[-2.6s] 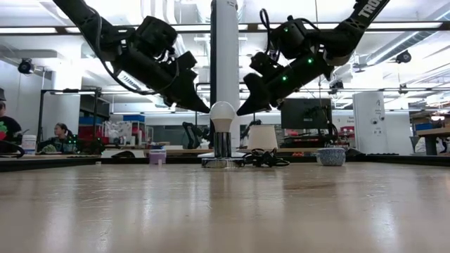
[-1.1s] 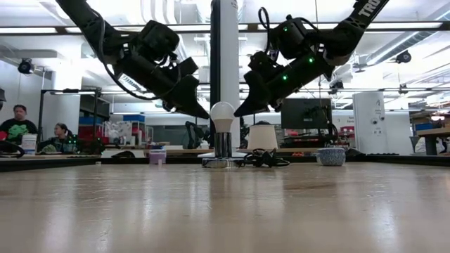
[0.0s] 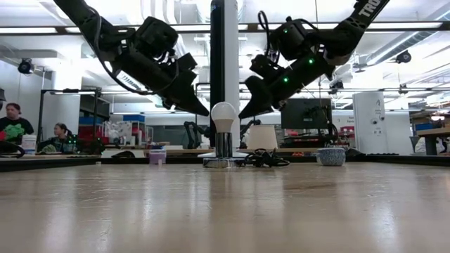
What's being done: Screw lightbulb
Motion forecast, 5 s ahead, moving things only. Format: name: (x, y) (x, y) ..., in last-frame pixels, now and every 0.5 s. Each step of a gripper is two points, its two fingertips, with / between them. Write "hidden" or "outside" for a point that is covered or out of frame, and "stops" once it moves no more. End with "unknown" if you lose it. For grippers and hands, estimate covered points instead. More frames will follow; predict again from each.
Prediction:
robot's left gripper: (207, 114)/(207, 114) (210, 113)/(210, 113) (206, 111)/(206, 111) (213, 114)/(213, 114) (213, 117)/(213, 117) (204, 118)/(204, 118) (212, 111)/(212, 111) (212, 106)/(212, 106) (213, 115)/(213, 115) (207, 113)/(207, 113) (211, 112)/(211, 112)
robot's right gripper: (241, 116)/(241, 116) (235, 109)/(235, 109) (237, 110)/(237, 110) (233, 106)/(233, 106) (235, 111)/(235, 111) (239, 116)/(239, 116) (233, 110)/(233, 110) (240, 118)/(240, 118) (235, 111)/(235, 111) (238, 116)/(238, 116) (232, 106)/(232, 106)

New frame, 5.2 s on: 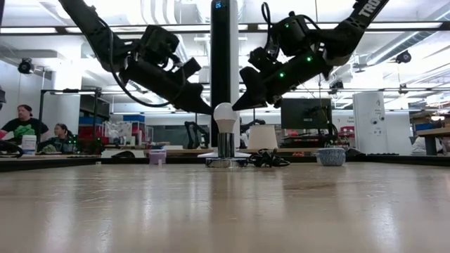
robot's left gripper: (214, 113)/(214, 113) (212, 107)/(212, 107) (218, 118)/(218, 118) (214, 112)/(214, 112) (222, 113)/(222, 113) (226, 115)/(226, 115) (224, 116)/(224, 116) (223, 117)/(223, 117) (214, 124)/(214, 124) (219, 118)/(219, 118) (217, 115)/(217, 115)
robot's right gripper: (234, 108)/(234, 108) (235, 112)/(235, 112) (235, 109)/(235, 109) (239, 113)/(239, 113) (240, 108)/(240, 108) (245, 107)/(245, 107) (247, 101)/(247, 101) (243, 108)/(243, 108) (246, 112)/(246, 112) (244, 112)/(244, 112) (240, 108)/(240, 108)

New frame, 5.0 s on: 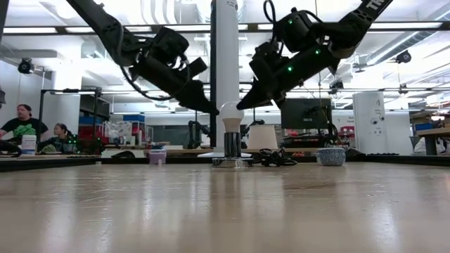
robot's left gripper: (217, 115)/(217, 115) (219, 115)/(219, 115) (221, 110)/(221, 110) (221, 112)/(221, 112) (220, 112)/(220, 112) (224, 109)/(224, 109) (221, 103)/(221, 103) (224, 116)/(224, 116) (219, 112)/(219, 112) (223, 111)/(223, 111) (227, 104)/(227, 104)
robot's right gripper: (240, 108)/(240, 108) (242, 107)/(242, 107) (246, 107)/(246, 107) (250, 110)/(250, 110) (246, 103)/(246, 103) (248, 105)/(248, 105) (251, 104)/(251, 104) (249, 108)/(249, 108) (246, 102)/(246, 102) (247, 104)/(247, 104) (250, 110)/(250, 110)

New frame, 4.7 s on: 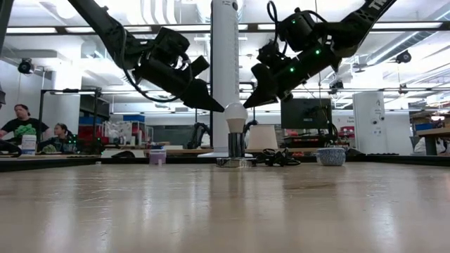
white light bulb: (236, 119) (235, 119) (235, 119) (236, 119) (237, 119) (238, 119) (235, 122) (223, 142) (209, 154) (208, 155) (212, 155)
bundled black power cord: (276, 157) (275, 157) (276, 157) (276, 157) (277, 157) (277, 157) (271, 157) (267, 157) stops
robot's left gripper: (223, 110)/(223, 110) (223, 105)/(223, 105) (224, 115)/(224, 115) (215, 115)/(215, 115) (224, 114)/(224, 114) (223, 109)/(223, 109) (228, 119)/(228, 119) (224, 113)/(224, 113) (203, 129)/(203, 129) (195, 135)/(198, 136) (185, 126)/(185, 126)
robot's right gripper: (246, 106)/(246, 106) (249, 107)/(249, 107) (246, 108)/(246, 108) (247, 105)/(247, 105) (247, 105)/(247, 105) (248, 102)/(248, 102) (249, 110)/(249, 110) (248, 107)/(248, 107) (254, 114)/(254, 114) (253, 114)/(253, 114) (258, 118)/(258, 118)

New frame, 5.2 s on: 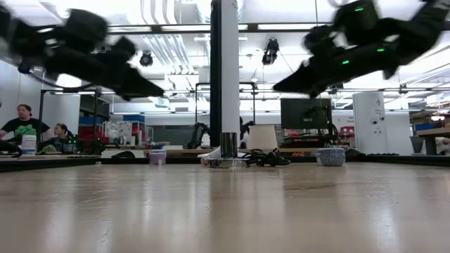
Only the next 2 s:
robot's left gripper: (169, 96)/(170, 96) (134, 66)/(134, 66) (91, 94)/(91, 94) (98, 96)/(98, 96) (100, 97)/(100, 97)
robot's right gripper: (269, 93)/(269, 93) (322, 53)/(322, 53) (347, 56)/(347, 56) (346, 66)/(346, 66) (346, 66)/(346, 66)

